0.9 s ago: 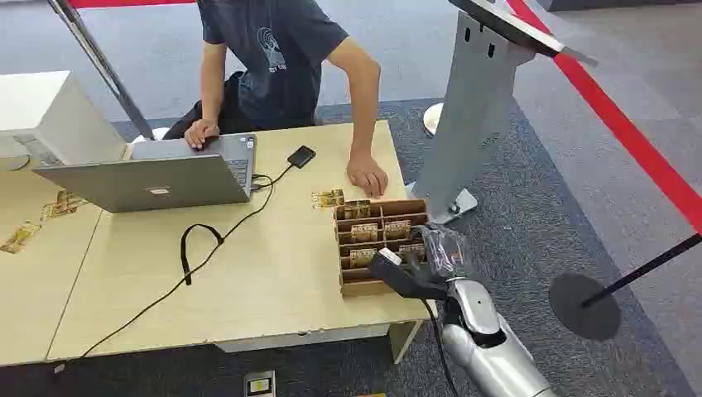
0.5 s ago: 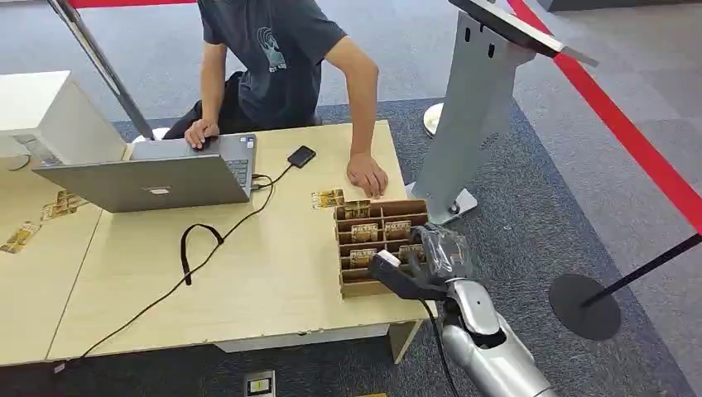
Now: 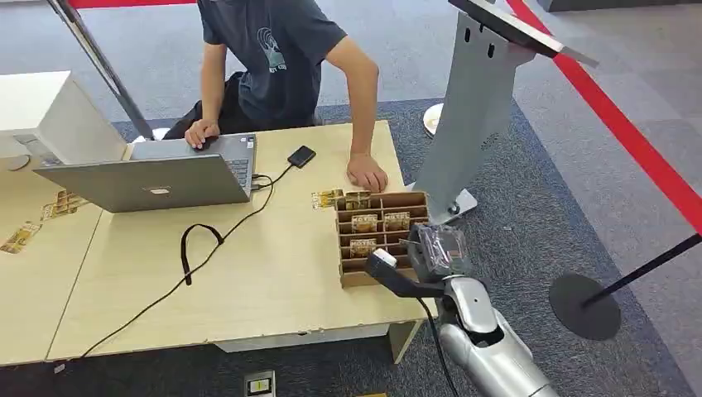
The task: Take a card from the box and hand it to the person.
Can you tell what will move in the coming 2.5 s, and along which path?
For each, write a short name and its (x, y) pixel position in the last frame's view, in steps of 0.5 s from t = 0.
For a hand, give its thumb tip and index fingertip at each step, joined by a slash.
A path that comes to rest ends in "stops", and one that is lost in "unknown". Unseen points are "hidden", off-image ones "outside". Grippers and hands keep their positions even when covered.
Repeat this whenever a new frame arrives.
gold printed card: (412, 242) (409, 227) (387, 211) (365, 195) (341, 189) (317, 182)
robot hand: (412, 246)/(414, 235) (410, 229)/(412, 220) (390, 214)/(393, 204) (371, 198)/(373, 188) (351, 204)/(352, 175) (331, 209)/(331, 162)
human hand on the right: (352, 180)/(367, 191) (356, 179)/(370, 189) (357, 182)/(369, 191) (358, 185)/(367, 193) (340, 182)/(336, 186) (322, 178)/(305, 180)

